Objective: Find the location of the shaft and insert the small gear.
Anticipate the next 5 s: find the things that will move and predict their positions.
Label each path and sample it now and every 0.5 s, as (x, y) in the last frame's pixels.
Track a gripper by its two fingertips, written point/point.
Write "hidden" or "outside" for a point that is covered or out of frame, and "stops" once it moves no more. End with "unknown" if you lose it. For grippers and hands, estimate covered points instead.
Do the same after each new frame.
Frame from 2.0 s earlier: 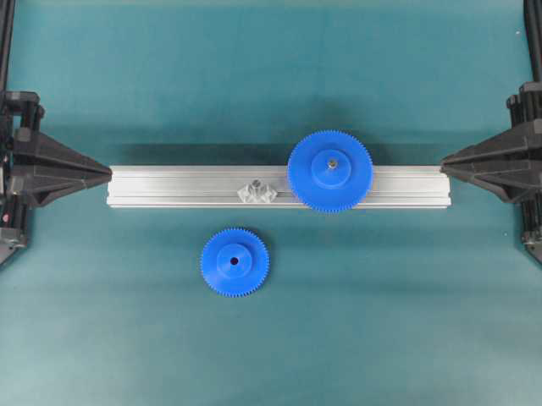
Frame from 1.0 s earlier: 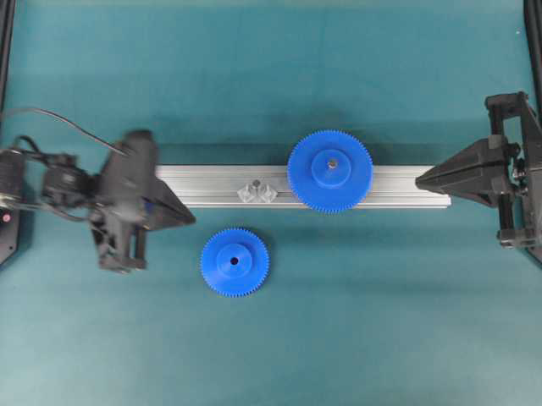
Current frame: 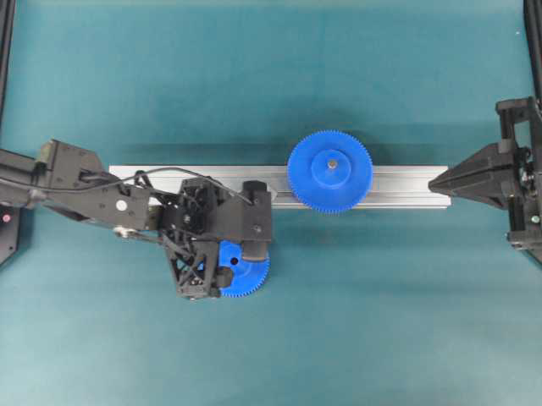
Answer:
small blue gear: (235, 262) (235, 262) (235, 262) (235, 262) (226, 261) (226, 233) (239, 197) (252, 185) (257, 183) stops
robot's left gripper: (254, 229)/(250, 284) (258, 237)/(254, 291) (258, 239)/(254, 292) (257, 244)/(255, 290) (250, 248)/(247, 286) (249, 221)/(248, 262) (260, 157)/(259, 199) (279, 162)/(278, 203) (279, 163)/(278, 204) (279, 163)/(278, 203) (275, 157)/(274, 210)
robot's right gripper: (438, 179)/(438, 177) (443, 180)/(443, 179) (443, 180)/(443, 179) (444, 180)/(443, 178) (447, 179)/(447, 178) (451, 179)/(451, 177) (454, 178)/(454, 177) (462, 177)/(462, 175) stops

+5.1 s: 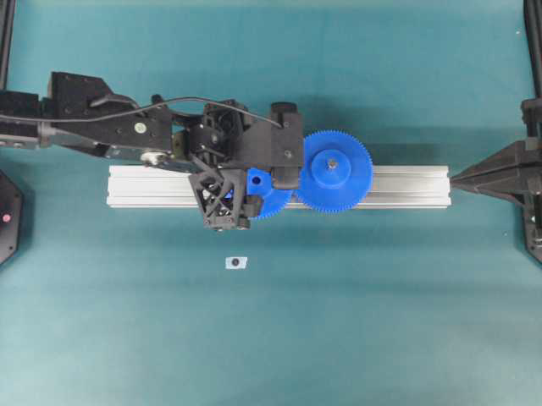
robot's left gripper: (275, 158)/(274, 211) (282, 153)/(281, 207) (274, 114)/(278, 168) (273, 123)/(276, 176) (286, 124)/(288, 180) (283, 160)/(283, 163) (276, 173)/(276, 175) (279, 166)/(279, 168) (253, 156)/(253, 159) (240, 165)/(239, 168) (231, 171)/(231, 174)

